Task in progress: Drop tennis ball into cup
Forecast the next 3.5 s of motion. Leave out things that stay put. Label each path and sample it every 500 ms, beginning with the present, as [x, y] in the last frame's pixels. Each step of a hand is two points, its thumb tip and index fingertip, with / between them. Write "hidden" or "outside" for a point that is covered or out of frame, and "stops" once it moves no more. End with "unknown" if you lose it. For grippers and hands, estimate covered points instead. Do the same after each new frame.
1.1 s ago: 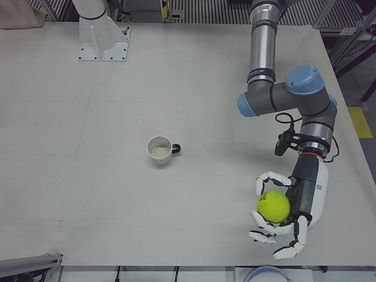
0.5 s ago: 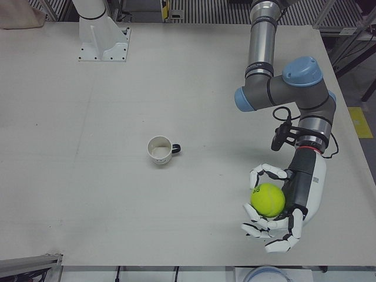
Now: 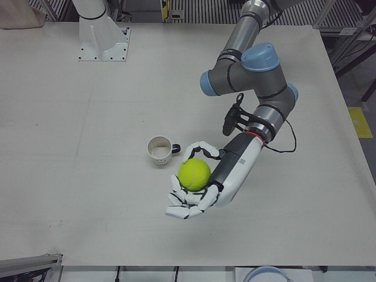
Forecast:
yellow tennis ball: [194, 175] [179, 160] [164, 146] [163, 148] [162, 150] stops
five-fingered robot hand: [184, 162]/[166, 212] [172, 149]/[152, 191] [159, 136]/[138, 170] [153, 130]/[136, 168] [148, 124]/[134, 167] [154, 125]/[149, 175] [207, 152]/[231, 215] [261, 179]/[314, 254]

